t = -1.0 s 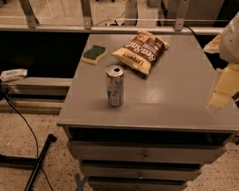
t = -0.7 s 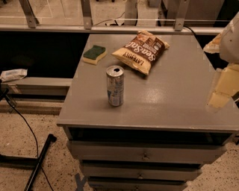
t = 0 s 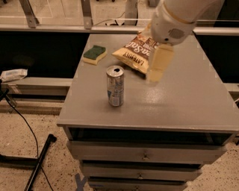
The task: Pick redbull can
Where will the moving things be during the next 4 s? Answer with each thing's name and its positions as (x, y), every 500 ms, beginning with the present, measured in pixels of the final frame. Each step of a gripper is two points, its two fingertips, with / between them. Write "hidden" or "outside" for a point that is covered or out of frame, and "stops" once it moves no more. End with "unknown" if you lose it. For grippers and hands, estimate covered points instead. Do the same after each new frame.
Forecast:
silver and blue Red Bull can: (115, 86) (115, 86) (115, 86) (115, 86) (115, 86) (115, 86) (115, 86) (115, 82) (118, 74)
robot gripper: (151, 84)/(141, 34) (130, 78)/(120, 30) (129, 80)/(118, 33) (130, 83)/(118, 36) (129, 87)/(116, 42) (126, 91)/(112, 50) (120, 96)/(107, 59) (115, 87)/(109, 63) (115, 78)/(111, 57)

